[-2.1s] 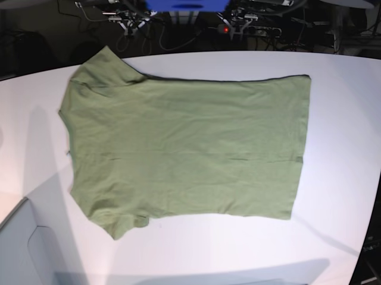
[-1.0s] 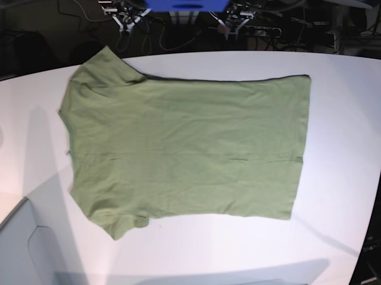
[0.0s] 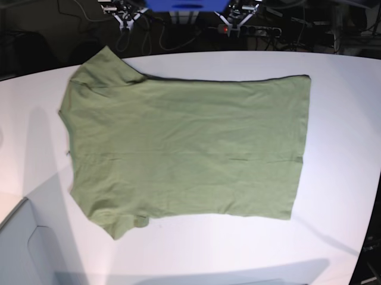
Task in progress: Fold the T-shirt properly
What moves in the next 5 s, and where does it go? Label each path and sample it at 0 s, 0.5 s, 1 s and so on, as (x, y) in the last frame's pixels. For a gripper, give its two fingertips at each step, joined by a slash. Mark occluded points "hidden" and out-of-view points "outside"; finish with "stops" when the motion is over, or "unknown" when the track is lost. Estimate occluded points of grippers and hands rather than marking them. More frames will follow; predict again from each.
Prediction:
robot's left gripper: (232, 11)/(232, 11) (232, 4)/(232, 4) outside (257, 0)/(257, 0) (280, 26)/(276, 25) (328, 64)/(313, 65) (329, 77)/(316, 81) (316, 78)/(305, 80) (311, 79)/(310, 79) stops
robot's right gripper: (132, 10)/(132, 10) (132, 6)/(131, 6) (126, 1)/(125, 1) (108, 13)/(108, 13) (73, 45)/(73, 45) (89, 49)/(68, 55) (89, 53)/(68, 59) (88, 53)/(68, 59) (92, 67)/(70, 73) (93, 65)/(74, 68) (82, 69)/(79, 69)

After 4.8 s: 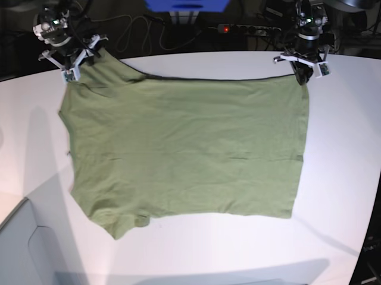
green T-shirt: (180, 145) (179, 142) (182, 145) (184, 147) (186, 154) (188, 158) (189, 159) stops
robot's left gripper: (311, 77)/(310, 77) (311, 74)/(310, 74) (311, 71)/(310, 71) (324, 89)/(323, 89) (328, 112)/(327, 112) (327, 119)/(326, 119) (326, 122)/(326, 123) (327, 125)/(326, 126) (329, 124)/(319, 128) (340, 110)/(328, 117) (324, 113)/(320, 115)
robot's right gripper: (88, 66)/(75, 69) (82, 70)/(81, 70) (85, 81)/(84, 82) (78, 101)/(77, 102) (86, 123)/(85, 123) (89, 137)/(88, 137) (93, 146)/(92, 146) (92, 150)/(91, 150) (99, 150)/(84, 154) (96, 147)/(77, 154) (82, 141)/(63, 146)

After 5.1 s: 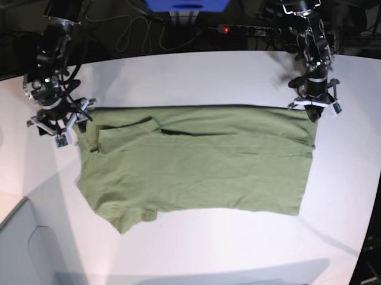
green T-shirt: (189, 161) (189, 161) (187, 153) (183, 159) (183, 162) (183, 162) (182, 157) (180, 133) (180, 122) stops
robot's left gripper: (323, 113)/(322, 113) (323, 112)/(322, 112) (324, 110)/(324, 110) (329, 120)/(329, 121) (334, 122)/(333, 123) (333, 124)/(332, 124) (333, 118)/(332, 119) (321, 83)/(320, 83) (318, 69)/(317, 69) (321, 63)/(316, 65) (339, 72)/(325, 78)
robot's right gripper: (78, 135)/(59, 140) (78, 122)/(67, 124) (70, 128)/(69, 129) (53, 141)/(52, 141) (48, 148)/(47, 149) (51, 143)/(50, 143) (53, 136)/(52, 137) (58, 100)/(57, 100) (59, 87)/(58, 87) (64, 82)/(52, 87) (81, 94)/(64, 101)

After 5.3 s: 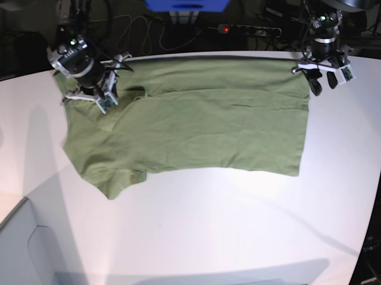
robot's left gripper: (340, 82)/(326, 88) (342, 102)/(328, 109) (347, 118)/(333, 125) (341, 131)/(326, 140) (324, 164)/(308, 171) (319, 170)/(304, 178) (311, 173)/(310, 173) (316, 173)/(315, 173) (315, 164)/(314, 164) stops
robot's right gripper: (110, 102)/(110, 102) (120, 111)/(120, 111) (130, 110)/(129, 110) (136, 123)/(135, 123) (111, 142)/(110, 142) (100, 134)/(99, 134) (88, 157)/(87, 157) (94, 196)/(80, 200) (109, 200)/(95, 202) (107, 202)/(99, 203) (112, 198)/(111, 199)

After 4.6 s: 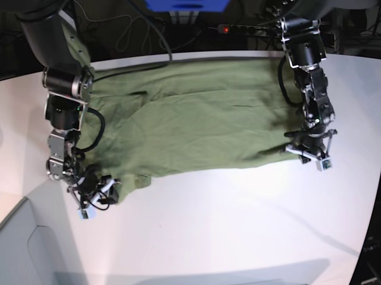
green T-shirt: (179, 119) (179, 119) (179, 119) (179, 119) (181, 123) (183, 118) (182, 113) (181, 110) stops
robot's left gripper: (314, 161)/(313, 161) (314, 160)/(313, 160) (313, 159)/(312, 160) (313, 157)/(312, 157) (317, 167)/(316, 167) (320, 155)/(320, 155) (314, 134)/(313, 134) (307, 124)/(306, 125) stops
robot's right gripper: (110, 202)/(104, 203) (107, 206)/(107, 206) (127, 201)/(108, 206) (125, 195)/(111, 197) (109, 203)/(108, 203) (103, 187)/(102, 187) (93, 165)/(92, 165) (93, 152)/(93, 152) (97, 151)/(96, 151) (102, 146)/(101, 146) (109, 136)/(91, 141)

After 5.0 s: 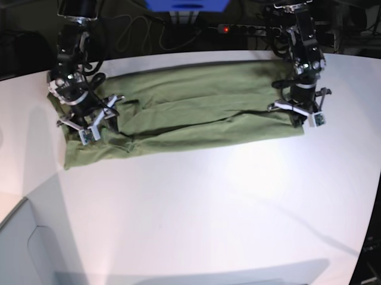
robot's left gripper: (308, 125)/(307, 125) (308, 122)/(307, 123) (308, 123)/(307, 124) (312, 125)/(311, 125) (312, 115)/(311, 116) (315, 113)/(314, 114) (313, 105)/(312, 105) (311, 101)/(310, 101) (319, 103)/(311, 105) (318, 90)/(304, 96) (316, 87)/(303, 92)
robot's right gripper: (109, 136)/(91, 141) (103, 167)/(83, 172) (89, 129)/(88, 129) (95, 148)/(95, 148) (132, 131)/(131, 132) (127, 141)/(126, 141) (128, 137)/(128, 137) (127, 133)/(126, 134) stops

